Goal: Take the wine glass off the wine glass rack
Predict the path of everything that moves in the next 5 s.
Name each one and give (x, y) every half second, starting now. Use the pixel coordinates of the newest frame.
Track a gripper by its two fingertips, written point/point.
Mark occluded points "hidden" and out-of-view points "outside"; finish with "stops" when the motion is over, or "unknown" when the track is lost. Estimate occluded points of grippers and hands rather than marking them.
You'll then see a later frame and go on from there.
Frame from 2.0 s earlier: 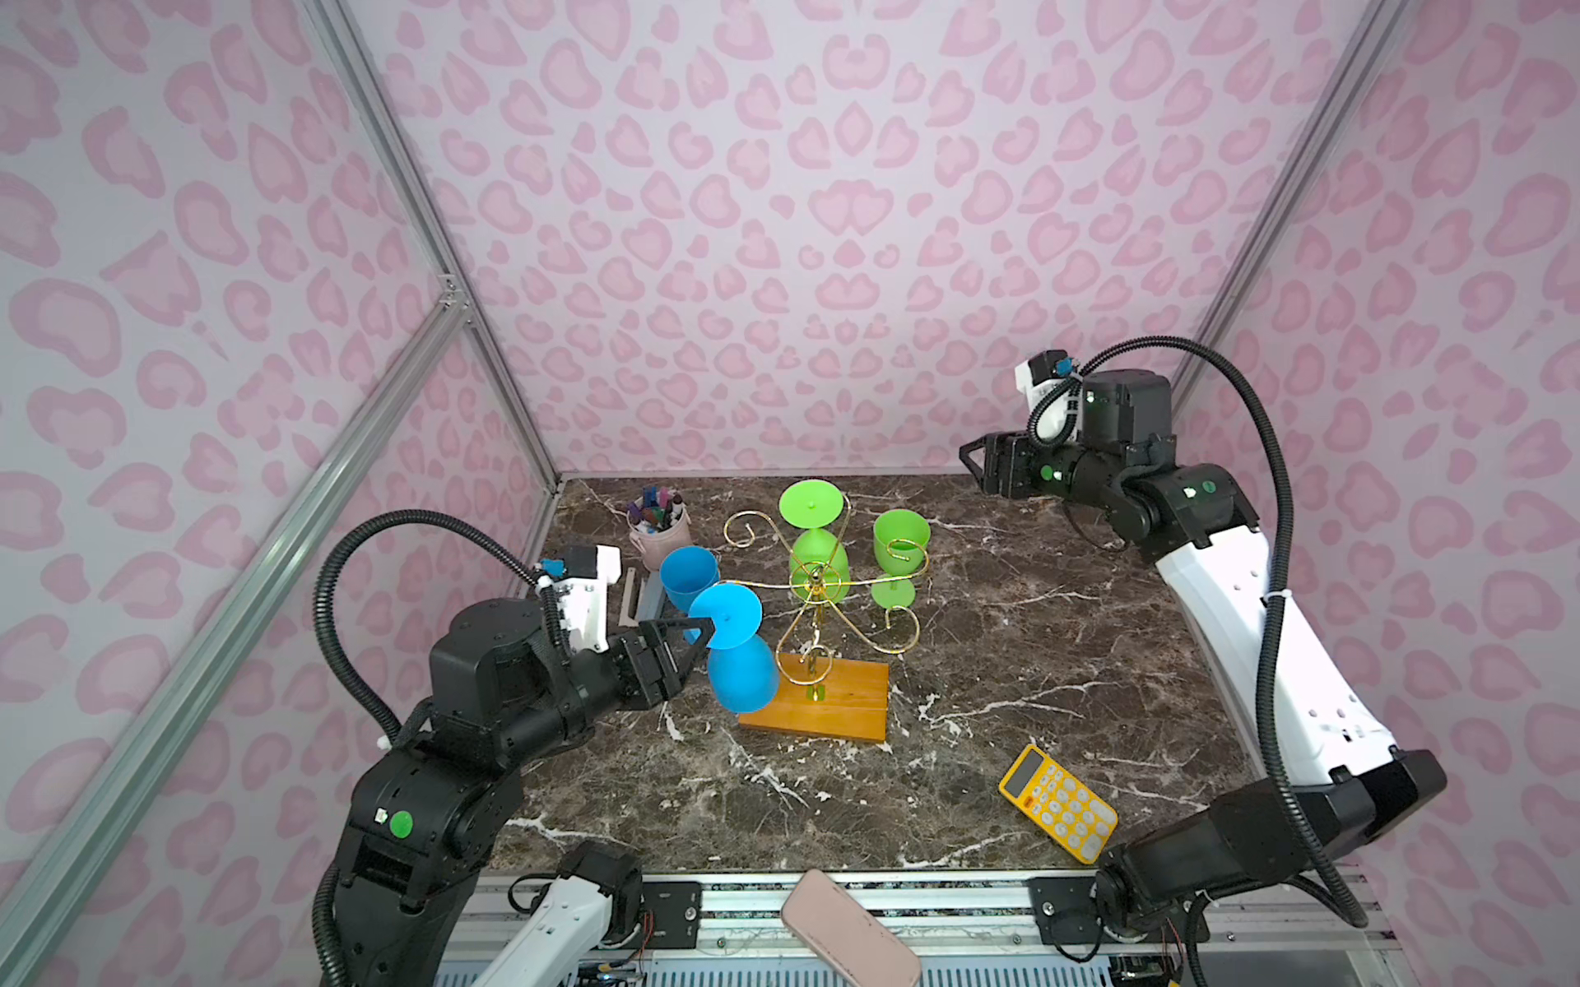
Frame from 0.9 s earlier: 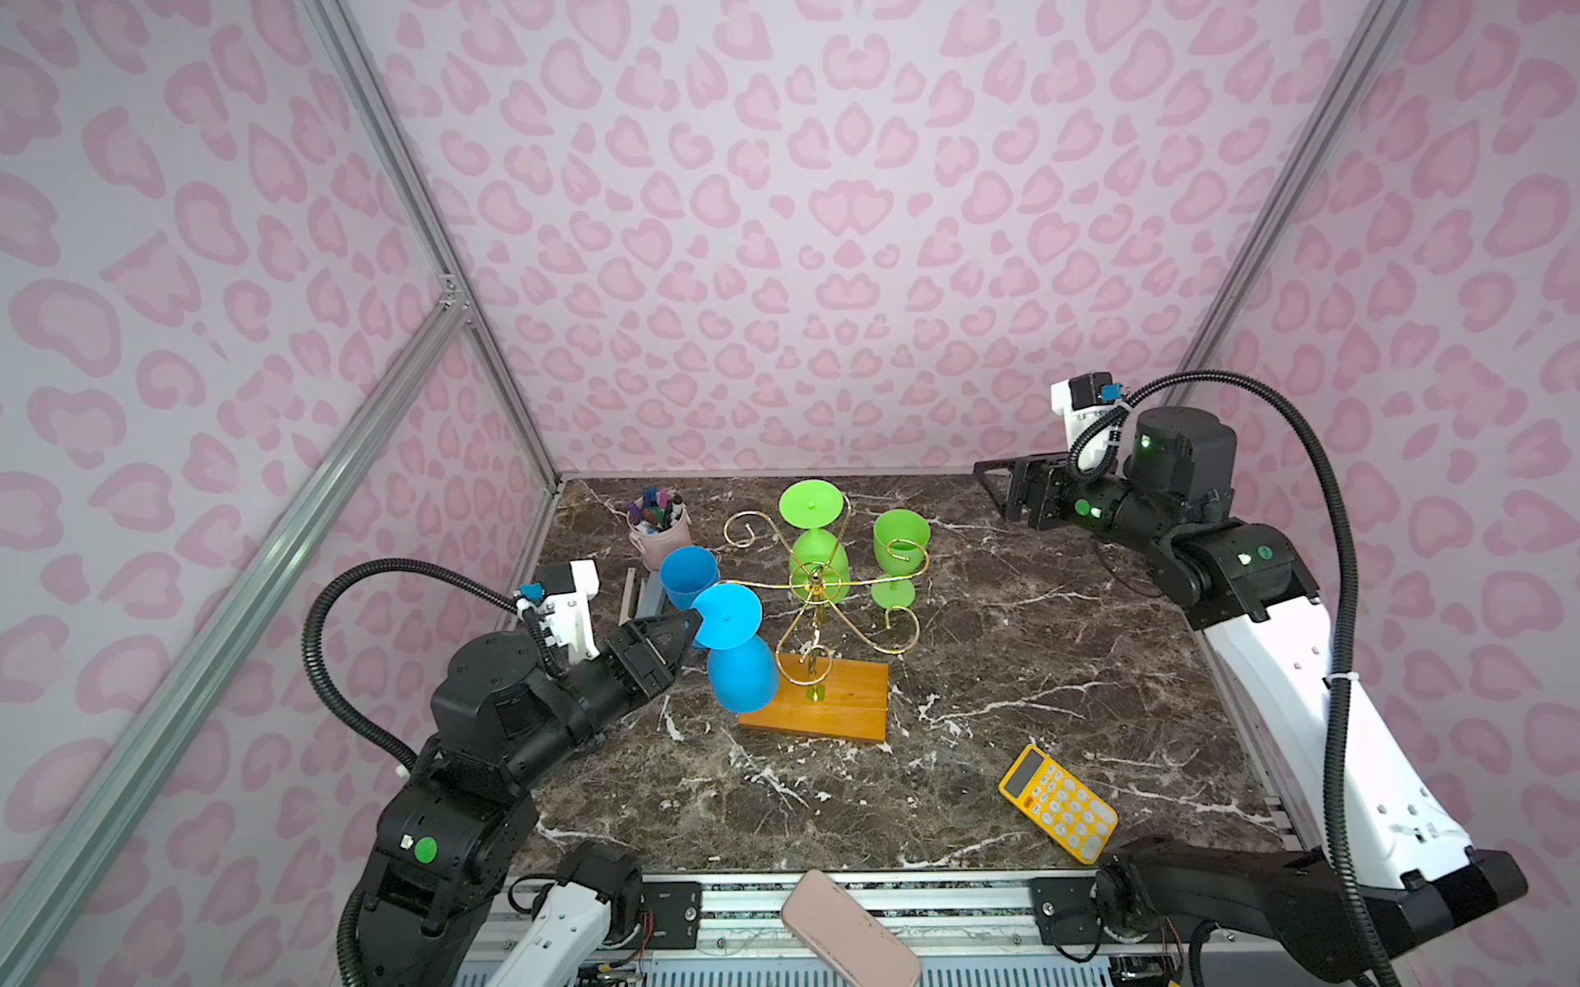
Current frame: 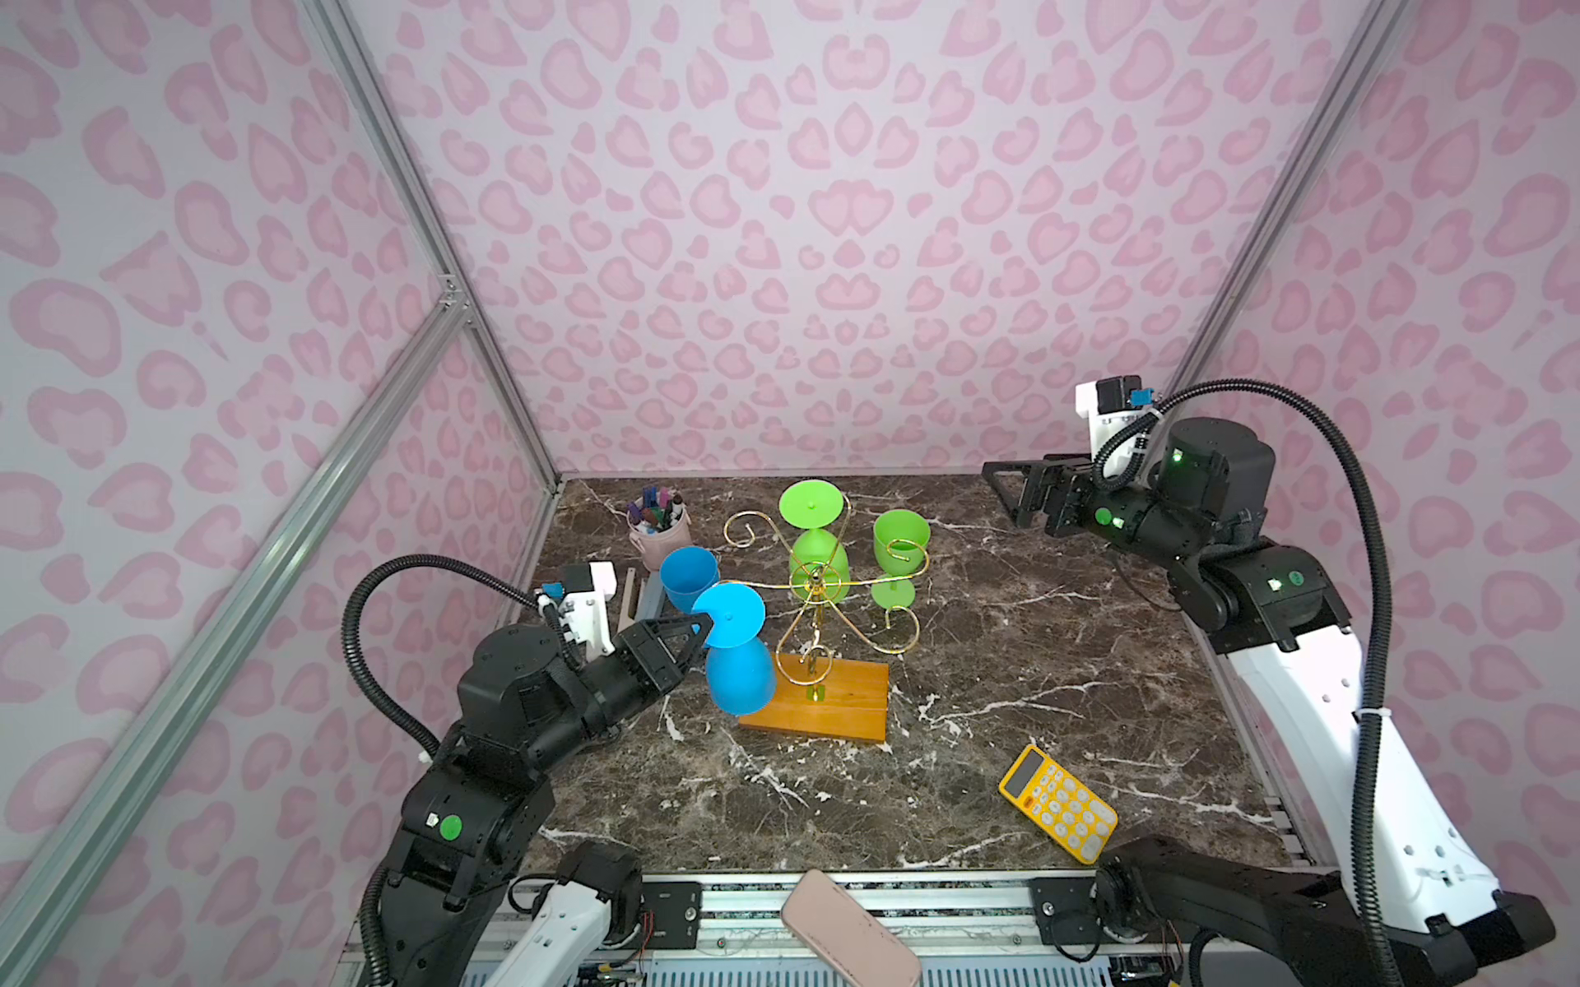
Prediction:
blue wine glass: (736, 651) (738, 649) (721, 629) (723, 632) (706, 634) (702, 624) (703, 615) (710, 610) (721, 607) (732, 614) (739, 627)
left gripper: (714, 617)/(706, 632) (711, 624)/(706, 634) (708, 619)/(704, 629) (706, 622)/(701, 632) (686, 624)/(684, 634) (680, 616)/(678, 624) (681, 606)/(678, 614) (688, 598)/(686, 607) (701, 595)/(699, 602) (711, 600)/(709, 607) (716, 613)/(713, 621)

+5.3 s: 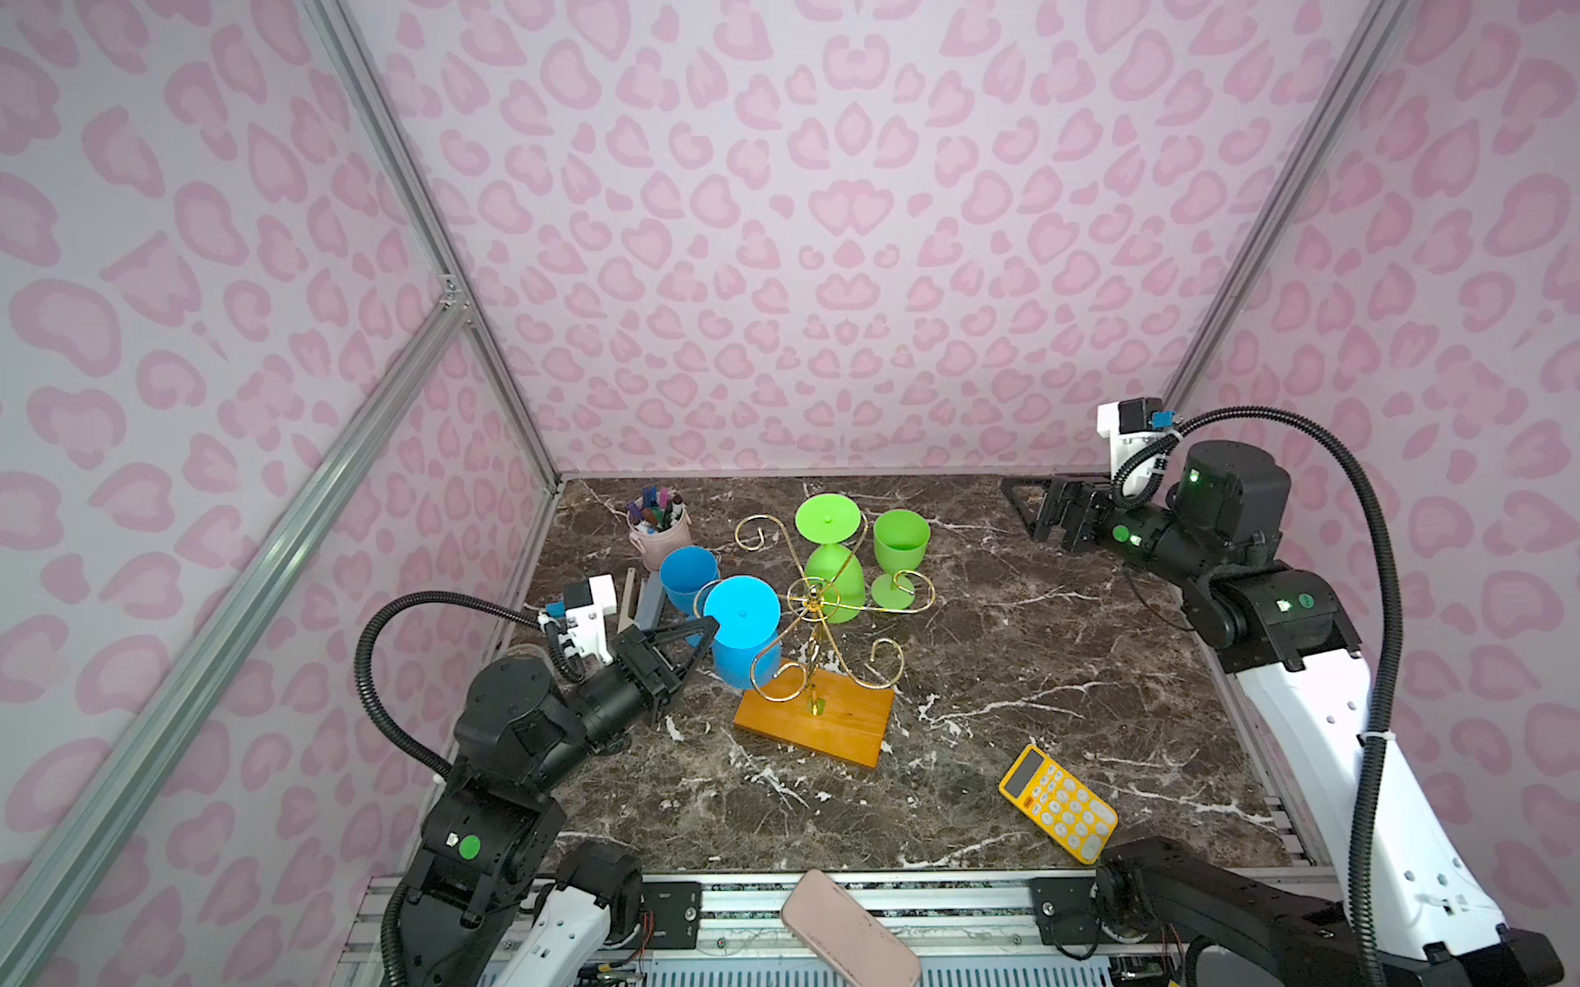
blue wine glass: (743, 634) (723, 638) (695, 635) (683, 636) (686, 653) (670, 655) (659, 639) (714, 542) (769, 445) (818, 369) (842, 372)
left gripper: (718, 622)/(716, 629) (695, 632)/(694, 640) (663, 635)/(664, 643) (645, 639)/(648, 647) (642, 656)/(645, 663) (614, 673)/(619, 680) (592, 664)/(600, 671) (646, 558)/(652, 566) (700, 452)/(704, 461) (750, 366)/(753, 376) (781, 357)/(781, 367)
right gripper: (1002, 479)/(1005, 491) (1004, 479)/(1006, 491) (1006, 479)/(1009, 491) (1006, 480)/(1009, 492) (1004, 482)/(1007, 494) (1003, 484)/(1005, 496) (1005, 484)/(1007, 496) (992, 461)/(977, 497) (980, 438)/(947, 498) (960, 421)/(912, 493) (913, 420)/(864, 465)

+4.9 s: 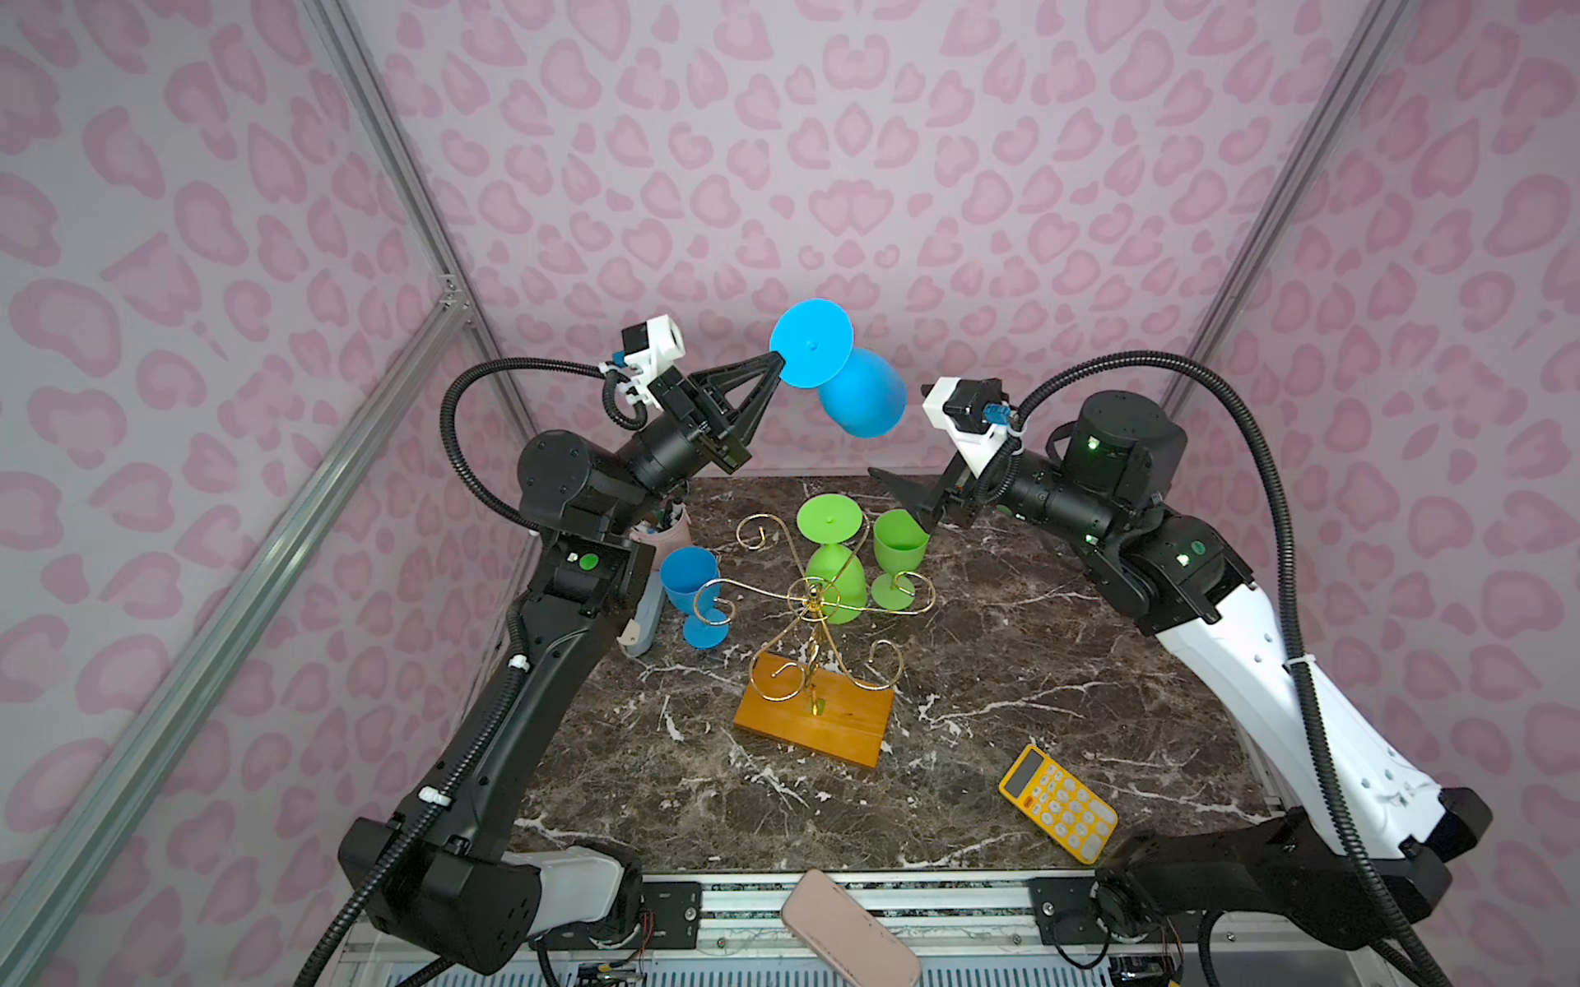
blue wine glass: (842, 373) (844, 370) (847, 373) (847, 373) (849, 373) (864, 366) (884, 377) (891, 410) (884, 433) (876, 451) (872, 456)
left gripper: (780, 358)/(780, 368) (785, 353)/(785, 363) (790, 355)/(787, 365) (790, 357)/(787, 367) (790, 356)/(789, 370) (779, 351)/(789, 379) (767, 385)/(799, 408) (786, 446)/(824, 443) (799, 465)/(836, 452) (812, 464)/(844, 453) (819, 452)/(843, 446)
right gripper: (918, 427)/(869, 471) (889, 395)/(844, 439) (876, 378)/(829, 417) (876, 378)/(831, 417) (879, 379)/(836, 418) (893, 375)/(850, 416) (915, 390)/(876, 432) (923, 425)/(892, 464) (917, 445)/(888, 484) (906, 459)/(881, 498) (902, 463)/(877, 503)

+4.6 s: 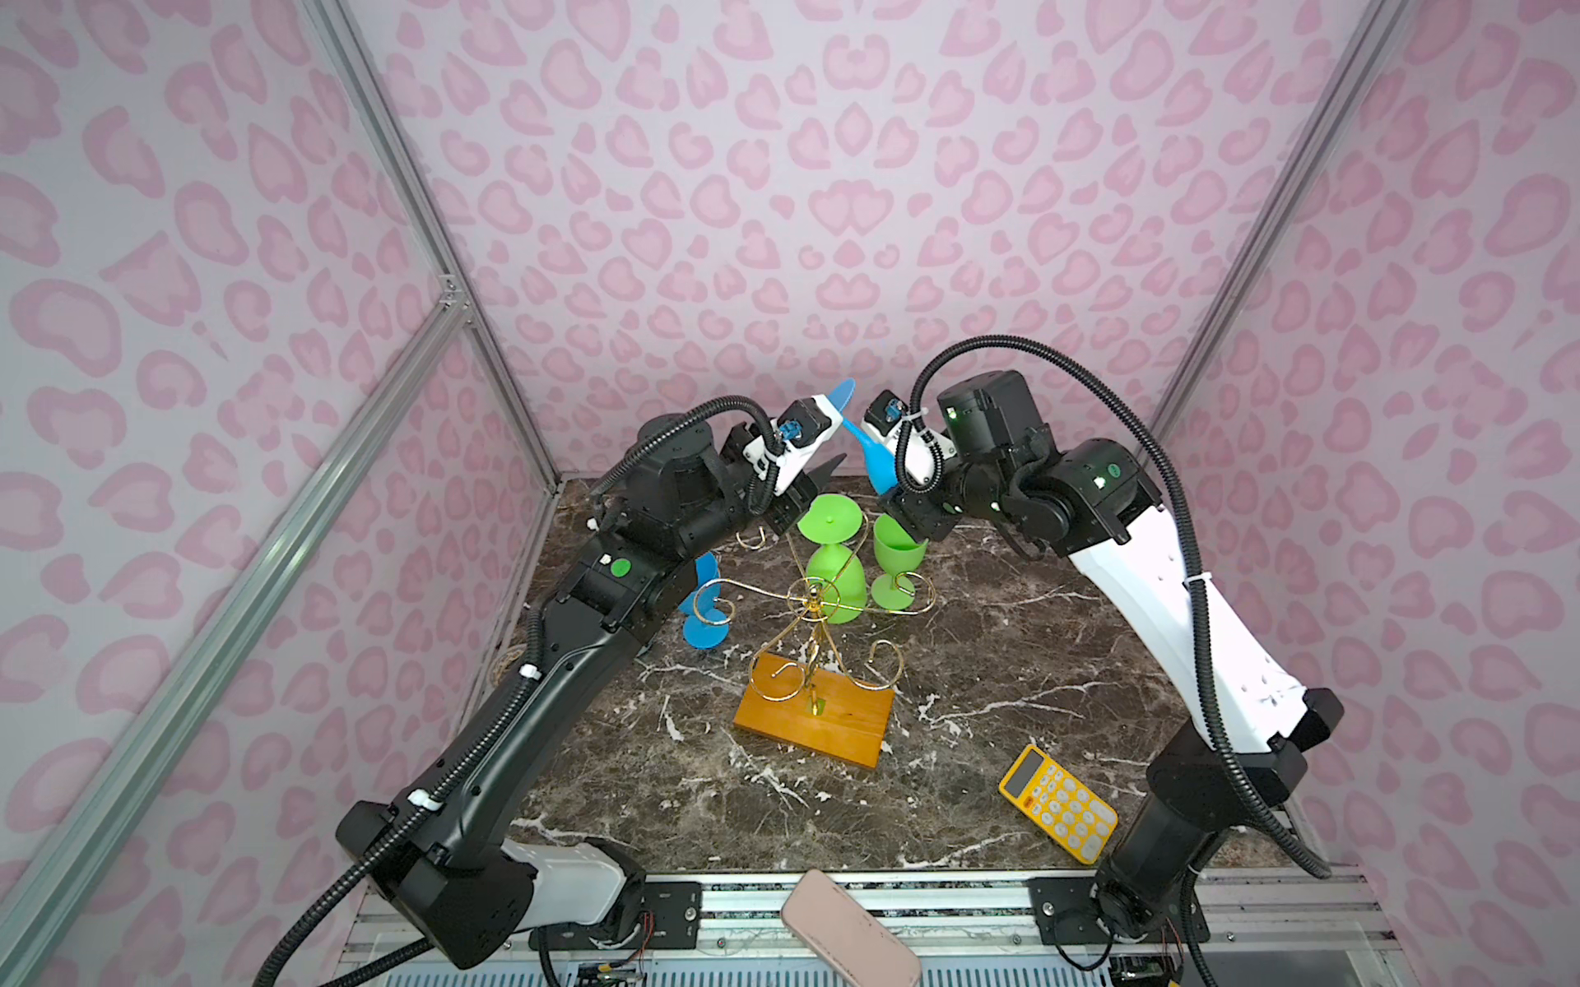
blue wine glass: (874, 454) (872, 456) (866, 461) (869, 451) (871, 441) (869, 428) (869, 419) (877, 419) (880, 416) (903, 410) (981, 430)
left gripper: (817, 461)/(847, 454) (820, 449)/(842, 444) (820, 434)/(834, 444) (807, 421)/(819, 433) (795, 408)/(804, 422) (785, 395)/(791, 407) (785, 389)/(789, 398) (795, 392)/(798, 400) (797, 391)/(801, 398) (781, 385)/(811, 397) (704, 396)/(764, 407)
right gripper: (904, 461)/(879, 501) (901, 464)/(876, 503) (896, 469)/(872, 511) (950, 459)/(909, 498) (1003, 448)/(946, 486) (1017, 434)/(969, 464) (988, 420)/(959, 444) (950, 407)/(933, 431) (949, 406)/(936, 425) (971, 400)/(963, 417) (1030, 422)/(1028, 434)

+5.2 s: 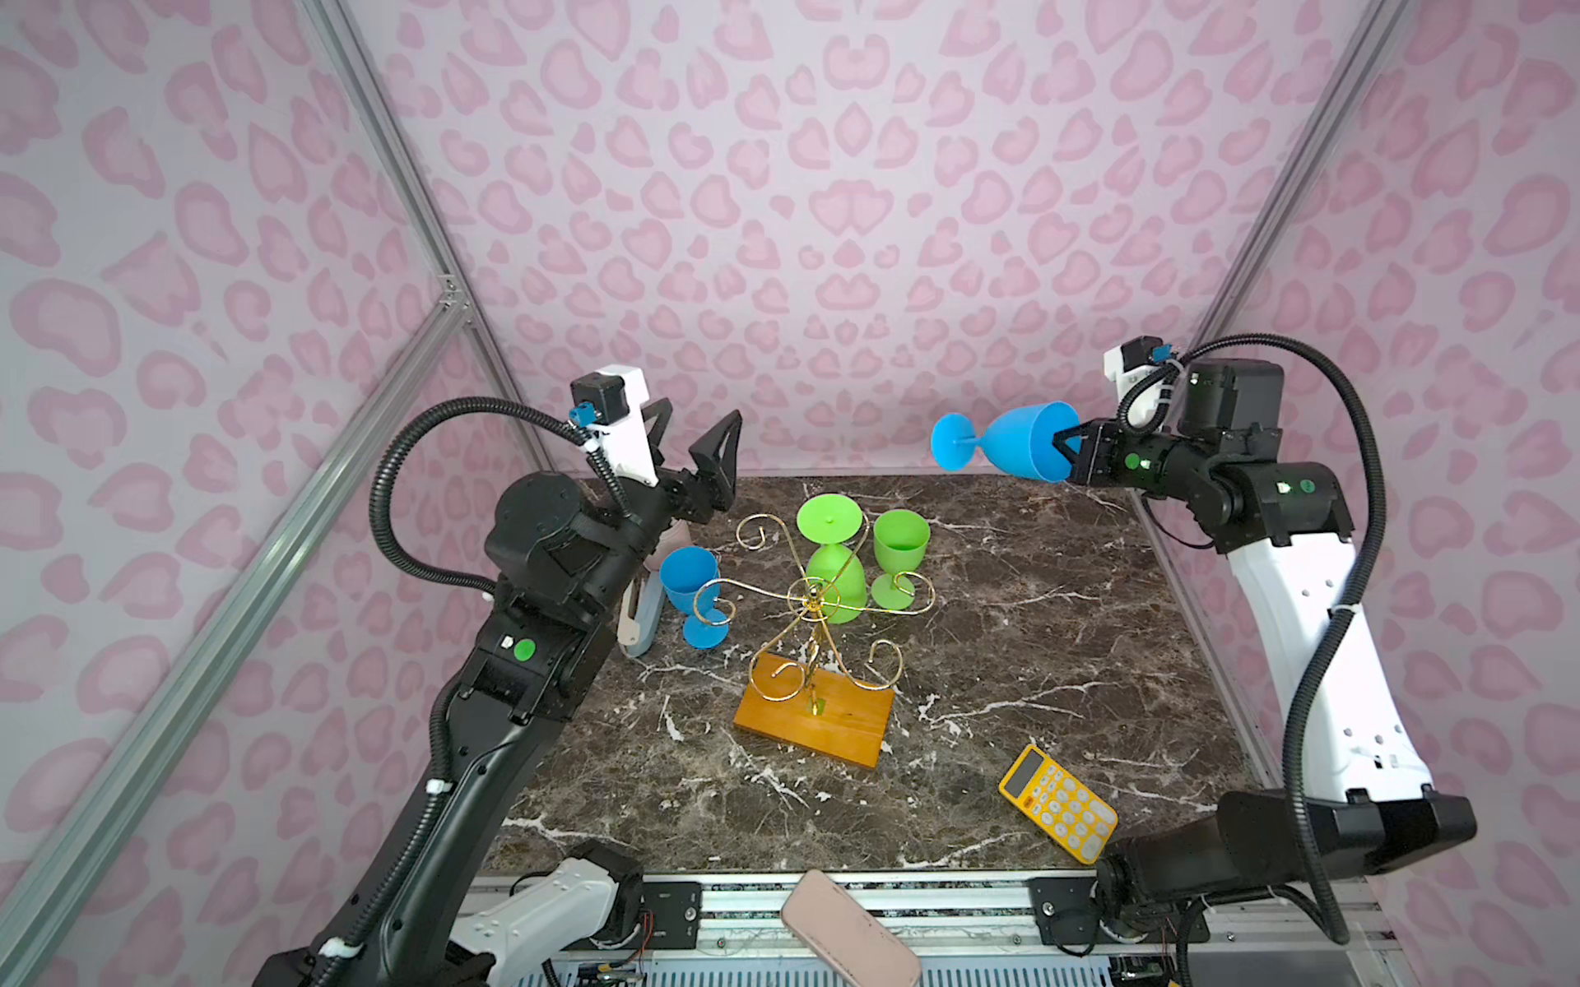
blue wine glass: (1015, 442) (983, 516) (970, 511) (960, 517) stops
left gripper: (669, 402)/(738, 412) (615, 449)/(689, 459) (575, 476)/(657, 486) (579, 482)/(659, 490) (585, 484)/(662, 489) (590, 484)/(667, 489) (669, 459)/(726, 461) (701, 461)/(741, 466) (733, 464)/(757, 470) (765, 466)/(773, 474) (734, 464)/(742, 474)
right gripper: (1054, 434)/(1054, 444) (1002, 486)/(1007, 498) (983, 486)/(990, 496) (970, 494)/(978, 502) (968, 498)/(978, 506) (980, 474)/(990, 486) (1007, 452)/(1015, 466) (965, 460)/(969, 473) (923, 468)/(924, 480) (881, 476)/(879, 486) (852, 491)/(854, 500)

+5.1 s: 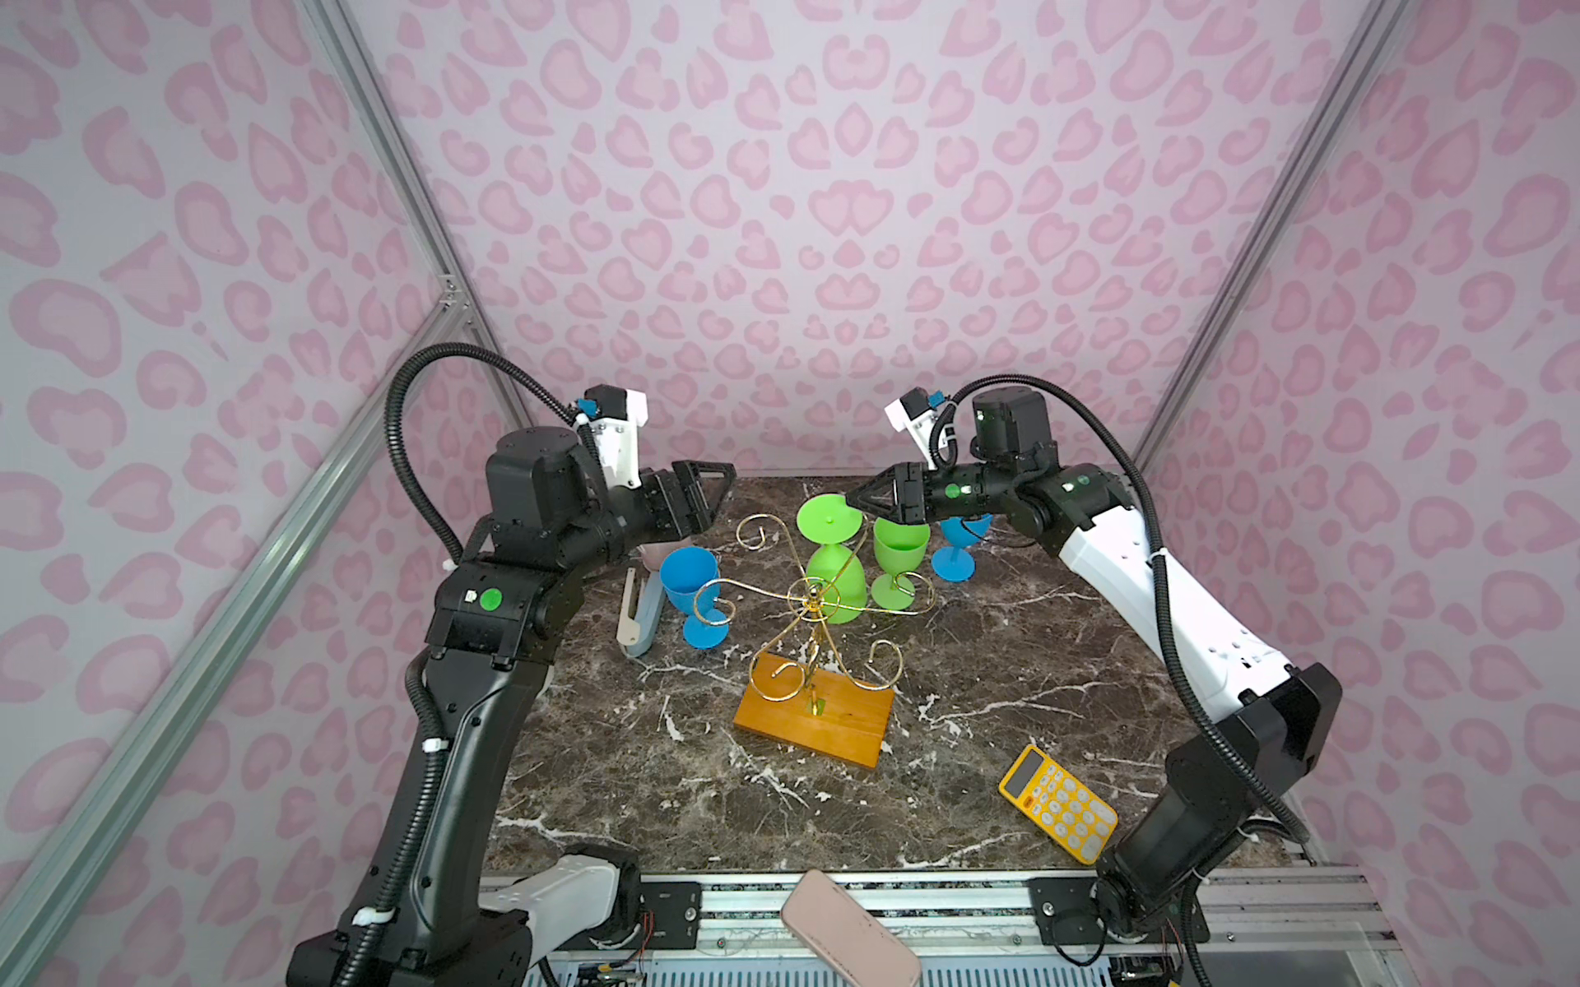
green wine glass: (832, 560) (832, 560) (832, 560) (832, 560) (832, 555) (832, 550) (840, 532) stops

